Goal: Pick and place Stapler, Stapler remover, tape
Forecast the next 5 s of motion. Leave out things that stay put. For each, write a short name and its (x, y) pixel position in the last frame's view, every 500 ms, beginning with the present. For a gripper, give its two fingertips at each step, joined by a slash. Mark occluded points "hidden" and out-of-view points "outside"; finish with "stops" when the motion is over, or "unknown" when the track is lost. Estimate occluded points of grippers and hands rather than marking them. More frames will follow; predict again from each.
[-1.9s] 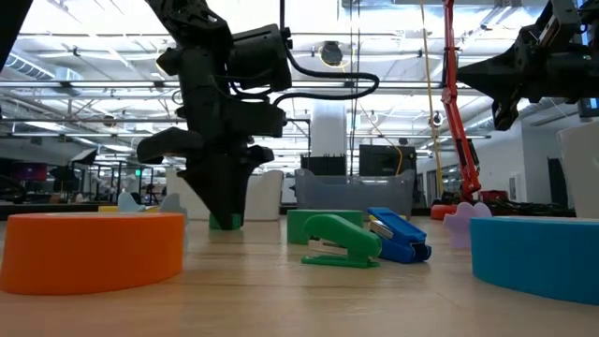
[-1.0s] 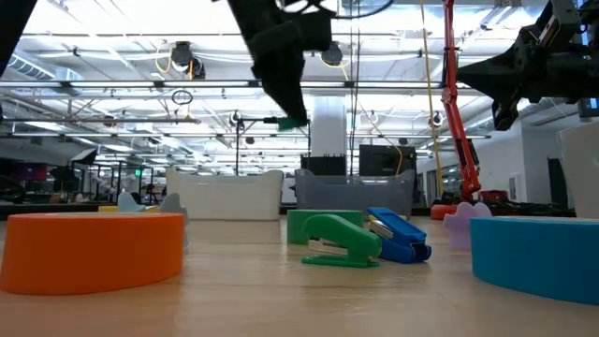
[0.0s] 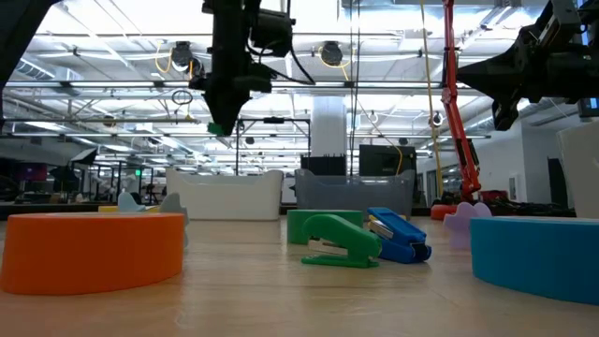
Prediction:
small green tape roll: (219, 129) (206, 161) (199, 180) hidden hidden hidden hidden hidden hidden hidden hidden
robot's left gripper: (221, 135)/(225, 136) (199, 172)/(203, 173) (197, 182)/(202, 183) (191, 193)/(196, 195) (194, 197)/(199, 198) (191, 198)/(201, 201) (188, 199)/(204, 202) (203, 157)/(223, 157) (191, 74)/(208, 65) (160, 81)/(173, 68) (150, 86)/(162, 72)
robot's right gripper: (460, 90)/(459, 92) (460, 90)/(459, 92) (460, 90)/(459, 92) (460, 90)/(459, 92) (460, 90)/(459, 92) (460, 90)/(459, 92) (460, 90)/(459, 92) (462, 69)/(461, 71) (449, 53)/(448, 56) (400, 81)/(400, 83) (383, 125)/(382, 135)

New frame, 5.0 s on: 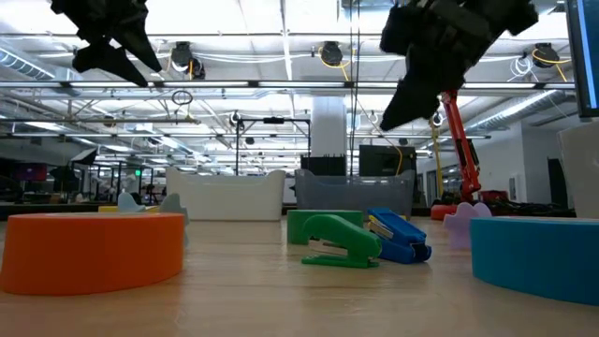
yellow tape roll: (387, 222) (387, 222) (387, 222) (387, 222) (387, 222) (387, 222) (386, 223) (298, 217) (136, 215) (58, 216) (58, 216)
robot's left gripper: (150, 86)/(162, 72) (150, 86)/(162, 72) (150, 86)/(162, 72) (150, 86)/(162, 72) (150, 86)/(162, 72) (150, 86)/(162, 72) (150, 86)/(162, 72) (152, 85)/(163, 72) (174, 67)/(180, 50) (164, 77)/(168, 60) (112, 132)/(122, 129)
robot's right gripper: (383, 125)/(382, 135) (396, 190)/(393, 199) (388, 189)/(387, 199) (392, 218)/(391, 224) (389, 229)/(389, 234) (394, 233)/(393, 236) (396, 235)/(395, 237) (395, 228)/(395, 229) (371, 167)/(371, 167) stops

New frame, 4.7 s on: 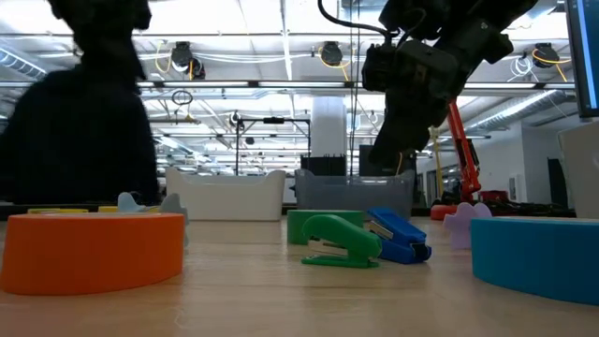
yellow tape roll: (58, 216) (58, 216) (58, 216) (58, 216) (58, 216) (58, 216) (58, 216) (58, 216) (61, 216) (69, 215) (75, 214)
robot's left gripper: (141, 97)/(146, 85) (93, 150)/(110, 151) (44, 170)/(62, 181) (49, 185)/(74, 194) (46, 184)/(74, 191) (53, 180)/(61, 187) (48, 186)/(55, 191) (30, 209)/(43, 213) (23, 218)/(40, 220) (41, 220)/(52, 217) (57, 218)/(69, 215)

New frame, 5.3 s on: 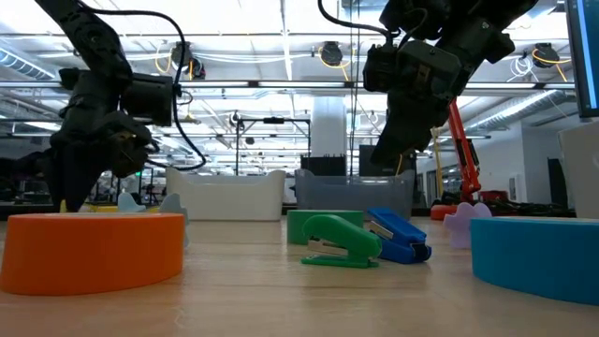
yellow tape roll: (79, 213) (173, 120) (240, 68) (272, 65) (276, 62) (273, 70) (273, 69) (276, 59) (277, 58) (274, 72) (265, 112)
robot's left gripper: (55, 213)/(63, 210) (159, 131)/(163, 124) (233, 81)/(235, 72) (267, 76)/(270, 67) (272, 73)/(275, 64) (272, 78)/(275, 69) (260, 90)/(263, 81) (272, 73)/(274, 64) (281, 62)/(283, 53) (271, 77)/(273, 68) (230, 137)/(234, 133)
robot's right gripper: (370, 167)/(370, 167) (318, 100)/(318, 100) (295, 41)/(295, 41) (295, 40)/(295, 40) (287, 43)/(287, 44) (273, 45)/(273, 46) (287, 45)/(287, 45) (284, 49)/(284, 49) (281, 48)/(281, 48) (283, 35)/(283, 35) (303, 86)/(303, 86)

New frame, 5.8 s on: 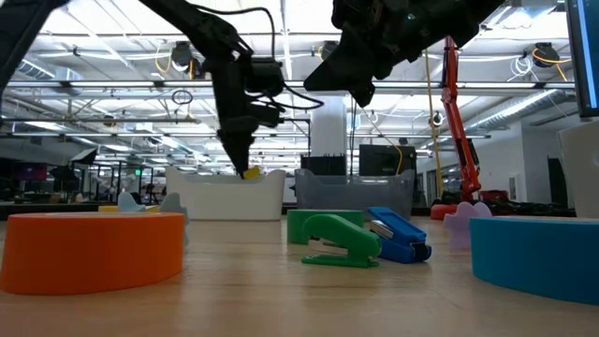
yellow tape roll: (250, 175) (228, 178) (210, 179) (204, 178) hidden hidden hidden hidden hidden hidden hidden
robot's left gripper: (246, 178)/(247, 178) (235, 190)/(236, 190) (193, 177)/(194, 177) (190, 179)/(190, 179) (185, 193)/(185, 193) (178, 190)/(177, 189) (177, 169)/(179, 167) (212, 86)/(215, 74) (226, 75)/(230, 54) (178, 84)/(180, 62) (145, 99)/(141, 76)
robot's right gripper: (304, 89)/(304, 89) (305, 92)/(305, 92) (309, 100)/(309, 100) (308, 99)/(308, 99) (308, 99)/(308, 99) (308, 98)/(308, 98) (308, 98)/(308, 98) (310, 102)/(310, 102) (353, 113)/(353, 113) (402, 70)/(402, 70) (380, 41)/(376, 62)

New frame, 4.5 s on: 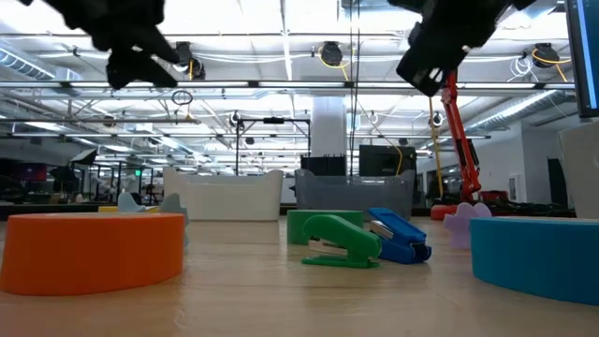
robot's left gripper: (178, 84)/(180, 62) (145, 99)/(141, 76) (132, 100)/(124, 77) (128, 101)/(118, 78) (129, 100)/(117, 78) (129, 100)/(117, 78) (136, 90)/(123, 67) stops
robot's right gripper: (402, 70)/(402, 70) (380, 41)/(376, 62) (366, 84)/(368, 115) (377, 159)/(387, 181) (369, 203)/(385, 219) (377, 198)/(393, 217) (378, 201)/(395, 219) (384, 202)/(402, 220) (376, 199)/(395, 218) (372, 195)/(398, 220) (337, 154)/(374, 198)

